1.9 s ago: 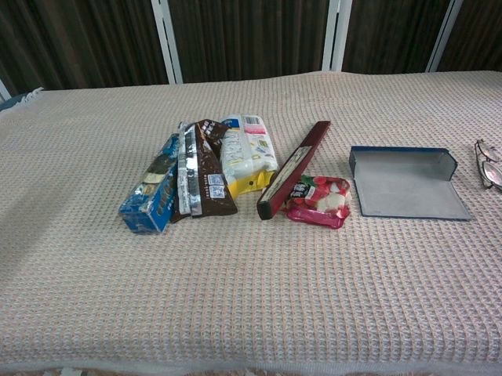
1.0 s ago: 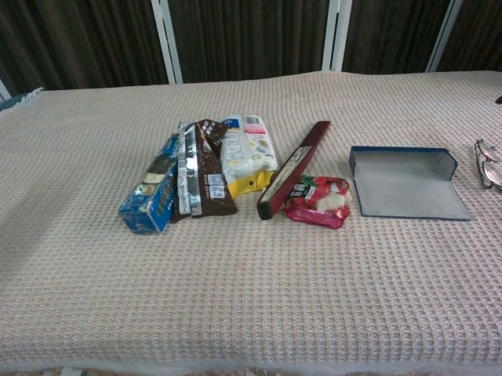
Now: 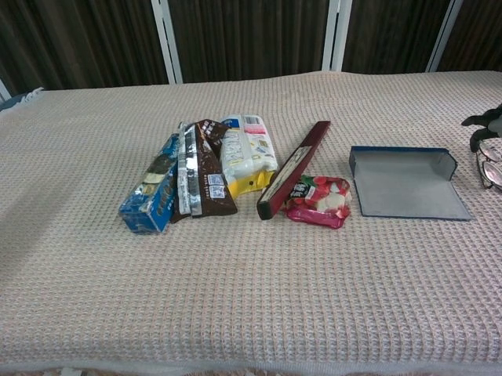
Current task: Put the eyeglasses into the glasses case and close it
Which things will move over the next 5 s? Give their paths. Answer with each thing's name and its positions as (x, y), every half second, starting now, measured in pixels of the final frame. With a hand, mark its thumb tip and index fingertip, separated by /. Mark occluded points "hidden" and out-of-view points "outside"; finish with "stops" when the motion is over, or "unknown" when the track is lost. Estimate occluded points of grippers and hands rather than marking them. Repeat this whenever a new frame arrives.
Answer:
thin-framed eyeglasses: (491, 165) (497, 172) (499, 175) (499, 175) (500, 178) (500, 176) (499, 169) (476, 154) (411, 154) (396, 161) (400, 166)
grey five-fingered robot hand: (500, 172)/(475, 150) outside outside outside outside outside outside (477, 149)/(473, 146) (412, 149)/(410, 146) (398, 159)/(395, 154) (403, 166)/(400, 160)

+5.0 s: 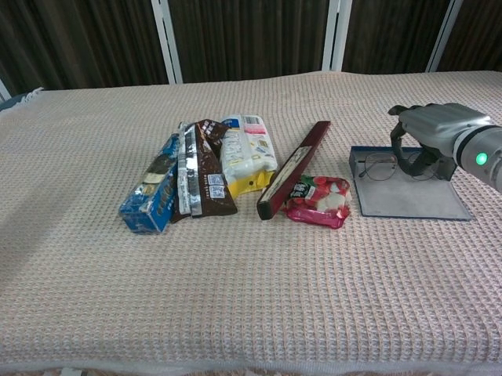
thin-framed eyeglasses: (400, 166) (395, 168) (395, 168) (395, 168) (395, 168) (392, 164) (390, 161) (390, 163) (391, 169) (398, 186) hidden
dark blue glasses case: (408, 182) (408, 182) (408, 182) (408, 182) (408, 182) (403, 174) (398, 165) (397, 165) (400, 170) (412, 190) (409, 186)
grey five-fingered robot hand: (403, 166)/(400, 160) (401, 160)/(396, 155) (424, 182)/(403, 151) (434, 214)/(407, 176) (432, 225)/(410, 194) (426, 208)/(414, 190) (421, 187)/(414, 177) (418, 180)/(413, 172) (419, 179)/(414, 170) (433, 197)/(428, 184) (428, 174)/(424, 165)

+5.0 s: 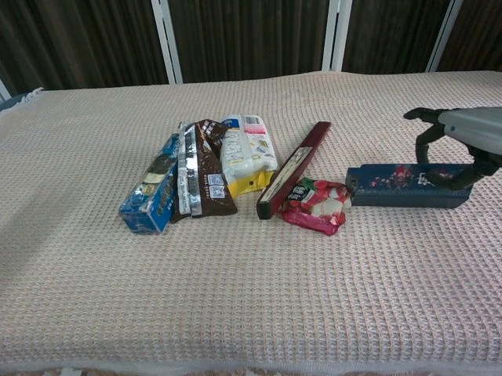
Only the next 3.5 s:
dark blue glasses case: (409, 186) (407, 178) (408, 172) stops
grey five-fingered robot hand: (428, 174)/(424, 165) (421, 166)/(417, 157) (422, 156)/(414, 148) (432, 156)/(418, 125) (442, 170)/(417, 122) (426, 185)/(407, 150) (424, 180)/(403, 148) outside

